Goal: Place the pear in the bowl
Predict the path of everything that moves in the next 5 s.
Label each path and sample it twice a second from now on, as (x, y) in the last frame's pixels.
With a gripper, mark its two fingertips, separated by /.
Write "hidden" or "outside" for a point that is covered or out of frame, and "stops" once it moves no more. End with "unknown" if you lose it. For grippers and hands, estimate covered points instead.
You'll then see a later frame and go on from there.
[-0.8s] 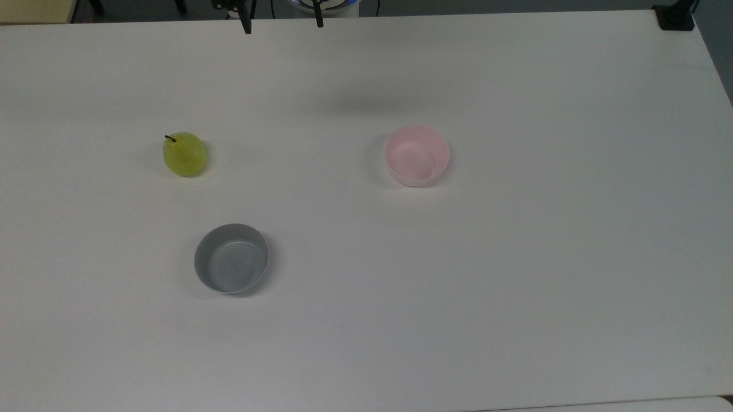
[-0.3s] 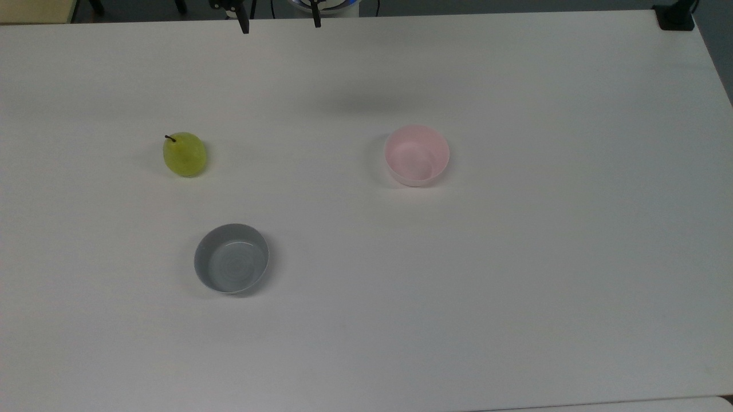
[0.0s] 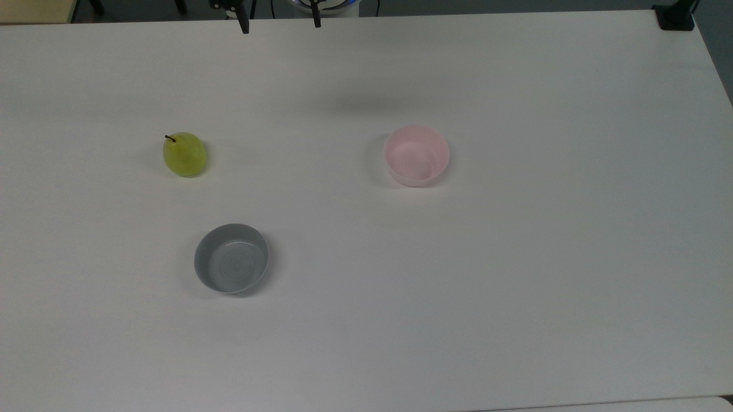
green pear: (186, 154) (186, 154) (186, 154) (186, 154) (186, 154) (186, 154) (186, 154) (186, 154) (187, 155) (187, 150) (176, 104)
black two-finger gripper: (246, 33)/(317, 26) (240, 32)/(312, 26) (199, 27)/(273, 20) (152, 21)/(228, 14) (101, 37)/(174, 32) (116, 80)/(182, 75) (133, 112)/(193, 108) (148, 141)/(204, 137) (159, 150)/(206, 148) (164, 148)/(203, 146) (151, 105)/(194, 102)

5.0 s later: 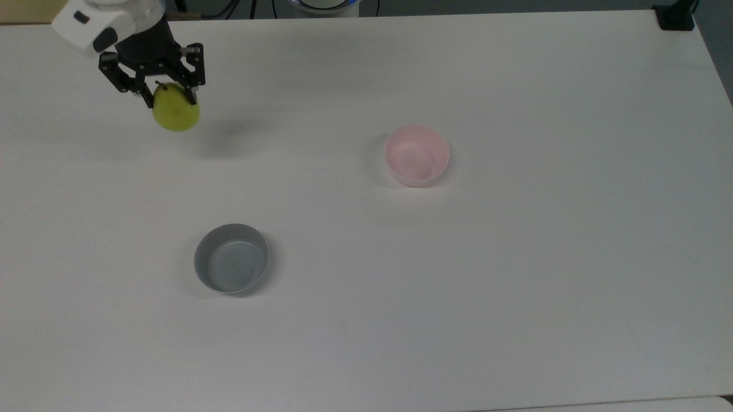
green pear: (175, 106) (182, 63) (249, 53) (328, 77) (386, 113) (411, 142) (421, 151) stops
black two-finger gripper: (151, 108)/(194, 104) (154, 63)/(200, 61) (222, 53)/(271, 50) (304, 80)/(349, 72) (366, 117)/(405, 108) (393, 145)/(429, 137) (401, 155)/(440, 146) (398, 156)/(445, 146) (361, 126)/(422, 117) (283, 67)/(352, 67) (219, 39)/(291, 44)

